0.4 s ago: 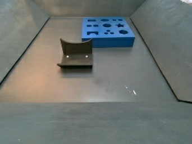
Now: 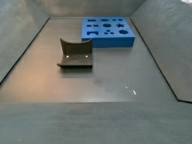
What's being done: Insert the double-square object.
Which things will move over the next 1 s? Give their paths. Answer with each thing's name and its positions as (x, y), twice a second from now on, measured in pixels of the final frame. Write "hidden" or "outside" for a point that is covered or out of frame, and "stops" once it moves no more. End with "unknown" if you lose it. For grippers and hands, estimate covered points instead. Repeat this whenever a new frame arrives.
purple double-square peg: hidden (94, 4) (94, 12)

